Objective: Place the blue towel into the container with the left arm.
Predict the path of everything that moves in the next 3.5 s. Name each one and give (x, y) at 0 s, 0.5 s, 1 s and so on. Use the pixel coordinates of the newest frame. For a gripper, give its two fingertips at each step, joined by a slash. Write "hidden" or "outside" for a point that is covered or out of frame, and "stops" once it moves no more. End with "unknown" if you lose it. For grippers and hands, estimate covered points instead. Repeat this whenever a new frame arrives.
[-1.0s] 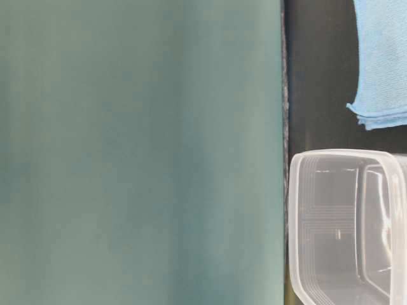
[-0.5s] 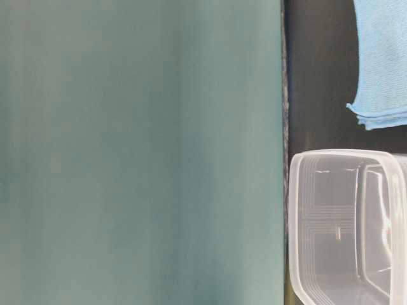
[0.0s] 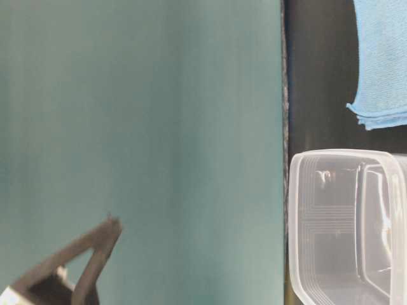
blue towel: (384, 62) (384, 62) (384, 62) (385, 60) (352, 61) (226, 112) (221, 221) (228, 225)
black robot gripper: (120, 222)/(114, 219) (209, 100)/(205, 94) (320, 55)/(318, 45) (406, 20)/(406, 8) (357, 30)/(356, 25) (193, 102)/(190, 98) (197, 224)/(194, 219) (204, 229)/(202, 224)

